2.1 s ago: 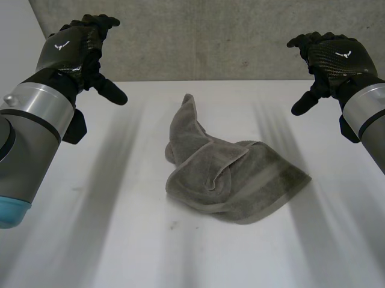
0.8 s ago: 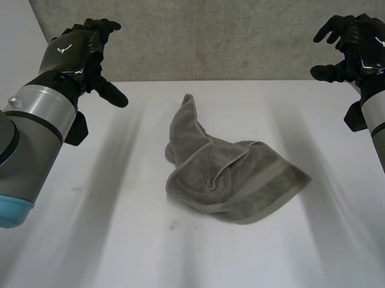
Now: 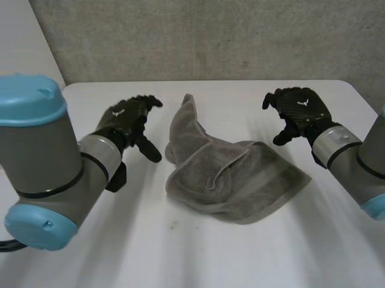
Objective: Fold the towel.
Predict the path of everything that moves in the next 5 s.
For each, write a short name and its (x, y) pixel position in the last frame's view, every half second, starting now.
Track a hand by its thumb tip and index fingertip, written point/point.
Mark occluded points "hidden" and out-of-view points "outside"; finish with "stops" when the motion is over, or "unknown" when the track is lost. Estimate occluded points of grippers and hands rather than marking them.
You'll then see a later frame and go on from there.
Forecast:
gray towel: (227, 171) (227, 171) (227, 171) (227, 171) (226, 170) (192, 120) (218, 172) (185, 53) (210, 163) (212, 189) (212, 190)
left five-fingered robot hand: (158, 159)/(161, 105) (164, 171)/(166, 128) (169, 183)/(171, 150) (173, 192)/(176, 169) (172, 185)/(177, 175) (128, 52)/(137, 43) (119, 112)/(127, 107) (81, 1)/(90, 0) (112, 131)/(120, 126) (114, 131)/(125, 123) (117, 168)/(132, 126)
right five-fingered robot hand: (276, 142)/(265, 107) (260, 151)/(247, 121) (244, 160)/(229, 136) (231, 167)/(216, 147) (229, 160)/(217, 146) (283, 38)/(272, 28) (315, 99)/(304, 95) (323, 12)/(318, 0) (327, 215)/(280, 185) (271, 175)/(237, 131) (232, 170)/(204, 125)

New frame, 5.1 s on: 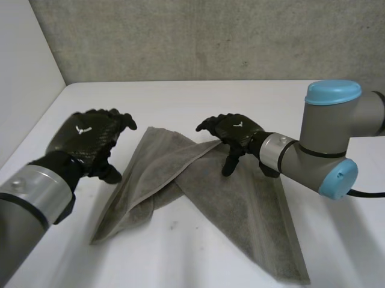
gray towel: (212, 190) (212, 190) (212, 190) (211, 189) (206, 193) (177, 183) (185, 176) (203, 171) (203, 148) (191, 115) (179, 81)
left five-fingered robot hand: (119, 179)/(134, 128) (137, 211)/(147, 166) (129, 213)/(133, 183) (122, 203)/(127, 183) (116, 174)/(126, 158) (104, 149)/(114, 133) (110, 156)/(119, 141) (120, 172)/(130, 158) (104, 145)/(113, 132) (70, 89)/(80, 77) (36, 33)/(46, 22)
right five-fingered robot hand: (226, 173)/(197, 130) (246, 173)/(223, 129) (243, 176)/(220, 132) (244, 170)/(220, 126) (219, 173)/(189, 135) (202, 150)/(183, 133) (229, 160)/(210, 137) (267, 179)/(243, 144) (299, 153)/(278, 117) (327, 97)/(315, 68) (356, 40)/(352, 20)

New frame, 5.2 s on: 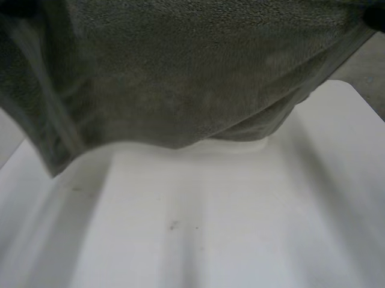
gray towel: (174, 67) (182, 66) (190, 65) (200, 155) (202, 152) (203, 151) (205, 168) (206, 171) (204, 160) (204, 157) (204, 156)
left five-fingered robot hand: (23, 11)/(33, 0) (54, 32)/(64, 22) (86, 54)/(94, 44) (111, 183)/(118, 172) (108, 184)/(115, 172) (105, 185)/(113, 173) (100, 203)/(110, 190) (102, 184)/(113, 173) (111, 141)/(123, 123) (113, 142)/(130, 105) (114, 160)/(129, 113)
right five-fingered robot hand: (367, 17)/(367, 0) (338, 33)/(332, 18) (309, 49)/(297, 35) (288, 191)/(274, 182) (300, 181)/(287, 171) (309, 169)/(300, 160) (322, 183)/(311, 178) (317, 171)/(304, 164) (297, 135)/(283, 114) (297, 122)/(280, 80) (306, 154)/(292, 124)

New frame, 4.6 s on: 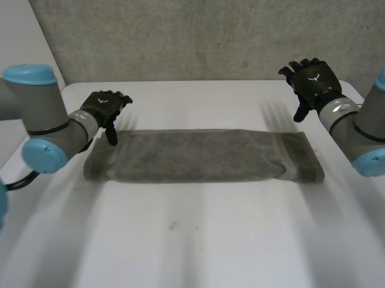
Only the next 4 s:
gray towel: (204, 156) (204, 156) (222, 158) (252, 162) (221, 169) (220, 167) (199, 171) (194, 173) (189, 174)
left five-fingered robot hand: (114, 143)/(131, 101) (114, 165)/(128, 116) (114, 172)/(127, 120) (113, 171)/(126, 118) (114, 173)/(127, 121) (118, 175)/(132, 121) (118, 167)/(132, 112) (142, 182)/(151, 129) (165, 196)/(171, 147)
right five-fingered robot hand: (297, 119)/(280, 73) (308, 162)/(295, 136) (309, 157)/(298, 142) (303, 119)/(293, 108) (174, 191)/(151, 163) (278, 200)/(262, 173) (207, 160)/(193, 144) (217, 173)/(203, 142) (227, 186)/(213, 139)

